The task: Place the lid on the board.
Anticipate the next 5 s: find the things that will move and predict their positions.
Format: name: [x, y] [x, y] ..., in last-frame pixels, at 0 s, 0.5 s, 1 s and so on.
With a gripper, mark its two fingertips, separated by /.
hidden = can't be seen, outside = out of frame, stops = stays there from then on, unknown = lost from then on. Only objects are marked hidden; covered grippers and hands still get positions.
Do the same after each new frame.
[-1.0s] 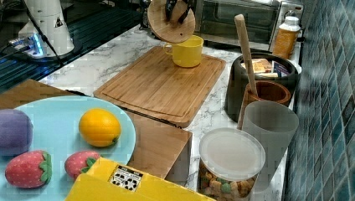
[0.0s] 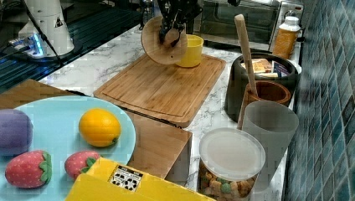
round wooden lid with knob: [164, 40] [162, 46] [160, 52] [157, 59] [158, 67] [152, 77] [146, 87] [144, 91] stops
black robot gripper: [161, 43]/[172, 46] [158, 48]/[170, 51] [155, 53]/[167, 56] [152, 58]/[164, 61] [151, 67]/[163, 70] [140, 68]/[160, 74] [128, 68]/[157, 77] [124, 67]/[157, 77] [125, 64]/[159, 73] [126, 63]/[161, 72] [131, 63]/[165, 71]

